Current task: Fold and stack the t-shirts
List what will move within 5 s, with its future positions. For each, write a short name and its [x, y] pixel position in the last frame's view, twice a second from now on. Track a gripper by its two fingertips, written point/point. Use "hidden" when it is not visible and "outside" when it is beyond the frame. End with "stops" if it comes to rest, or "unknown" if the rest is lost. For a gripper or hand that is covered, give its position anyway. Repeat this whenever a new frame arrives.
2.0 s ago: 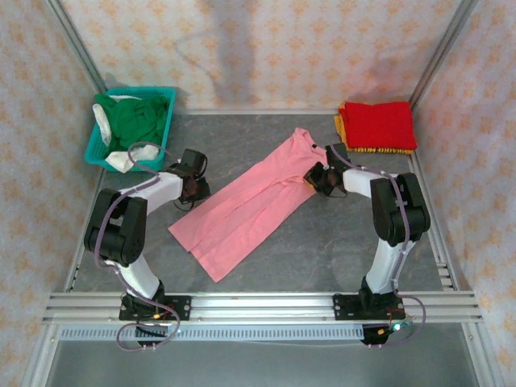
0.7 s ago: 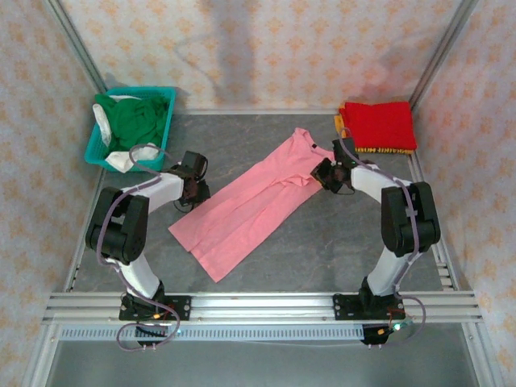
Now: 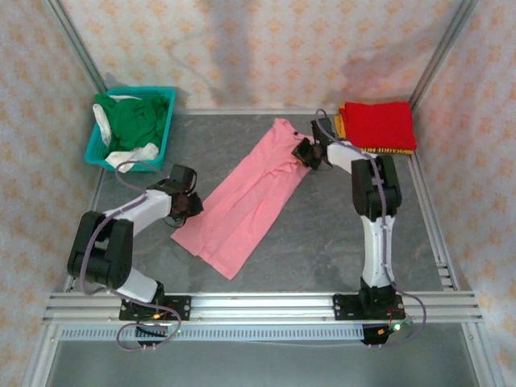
pink t-shirt: [245, 201] [246, 188] [255, 186] [263, 184] [269, 182] [267, 183] [266, 184] [265, 181] [265, 177] stops
robot's left gripper: [193, 210]/[195, 210] [199, 210]/[202, 209] [210, 198]/[210, 198] [232, 207]/[232, 207] [236, 205]/[237, 205] [221, 206]/[222, 205] [227, 188]/[229, 188] [222, 183]/[223, 182] [211, 189]/[215, 188] [226, 229]/[235, 228] [231, 243]/[240, 243]
robot's right gripper: [294, 156]/[298, 159] [284, 128]/[290, 133] [276, 172]/[276, 172] [279, 162]/[279, 162] [281, 154]/[281, 154] [285, 152]/[289, 155] [284, 132]/[288, 135] [277, 129]/[281, 132] [273, 127]/[280, 133] [278, 174]/[289, 179] [281, 186]/[292, 190]

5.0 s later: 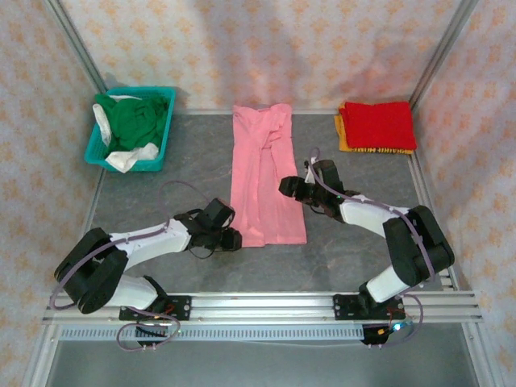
robot's left gripper: [231, 244]/[239, 244] [229, 239]/[237, 238] [229, 240]/[236, 239] [229, 241]/[235, 241] [231, 241]/[231, 241] [230, 240]/[230, 240] [228, 241]/[228, 241] [228, 240]/[228, 240] [221, 250]/[221, 250] [221, 243]/[221, 243] [224, 193]/[224, 193]
robot's right gripper: [281, 185]/[292, 190] [280, 185]/[292, 189] [281, 185]/[292, 189] [281, 185]/[292, 189] [297, 212]/[309, 218] [301, 234]/[311, 239] [295, 239]/[302, 243] [299, 240]/[301, 241] [294, 250]/[294, 250] [291, 241]/[291, 241] [289, 189]/[289, 189]

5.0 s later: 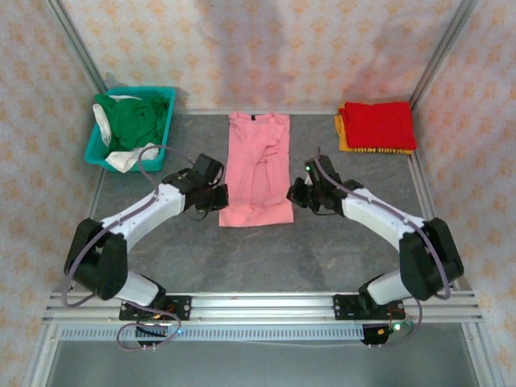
pink t-shirt: [257, 171] [258, 163] [259, 159] [259, 159] [259, 160] [258, 163] [257, 166] [257, 166] [257, 166] [257, 169] [257, 176]
robot's left gripper: [223, 203]/[223, 203] [228, 173]/[228, 173] [223, 143]/[236, 141] [227, 172]/[232, 172] [230, 192]/[233, 192] [218, 201]/[224, 199] [219, 207]/[226, 205] [220, 207]/[227, 205] [227, 205]/[227, 205] stops
robot's right gripper: [289, 196]/[289, 196] [291, 170]/[291, 170] [286, 141]/[295, 145] [276, 179]/[277, 180] [274, 196]/[274, 196] [275, 196]/[279, 198] [277, 190]/[282, 193] [280, 195]/[285, 198] [288, 200]/[297, 205] [288, 204]/[294, 207] [288, 204]/[288, 204]

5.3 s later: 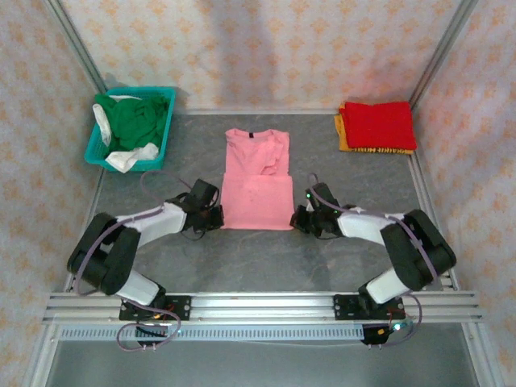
pink t-shirt: [257, 181] [254, 199] [254, 180] [254, 176] [254, 176] [254, 175] [254, 175] [254, 175] [253, 174] [253, 174] [258, 171]
robot's left gripper: [219, 222]/[219, 222] [214, 238]/[214, 238] [211, 182]/[211, 182] [211, 148]/[221, 145] [212, 151]/[227, 148] [219, 164]/[232, 160] [221, 155]/[237, 152] [220, 185]/[235, 182] [219, 183]/[234, 181] [219, 183]/[234, 181] [206, 185]/[225, 180]
robot's right gripper: [292, 223]/[292, 223] [295, 231]/[295, 231] [292, 177]/[292, 177] [285, 143]/[293, 148] [278, 146]/[285, 150] [269, 171]/[273, 173] [271, 159]/[281, 164] [276, 160]/[294, 165] [271, 168]/[287, 171] [273, 167]/[274, 167] [281, 164]/[281, 164]

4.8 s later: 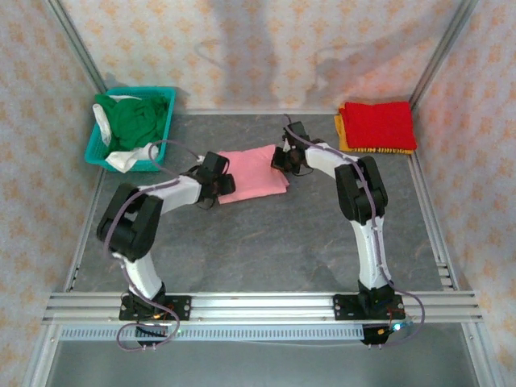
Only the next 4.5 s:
pink t-shirt: [252, 174] [275, 161] [323, 129] [358, 113] [366, 110] [371, 118] stops
robot's left gripper: [213, 187]/[229, 184] [193, 175]/[215, 168] [192, 180]/[214, 174] [189, 183]/[212, 177] [187, 182]/[210, 176] [184, 178]/[208, 173] [150, 178]/[181, 168] [135, 195]/[164, 185] [147, 188]/[176, 182] [151, 177]/[180, 174]
robot's right gripper: [274, 166]/[274, 166] [298, 149]/[298, 149] [342, 105]/[342, 105] [361, 92]/[361, 92] [391, 91]/[391, 91] [389, 98]/[417, 99] [361, 124]/[391, 131] [360, 186]/[388, 195] [349, 181]/[377, 187] [352, 171]/[379, 179]

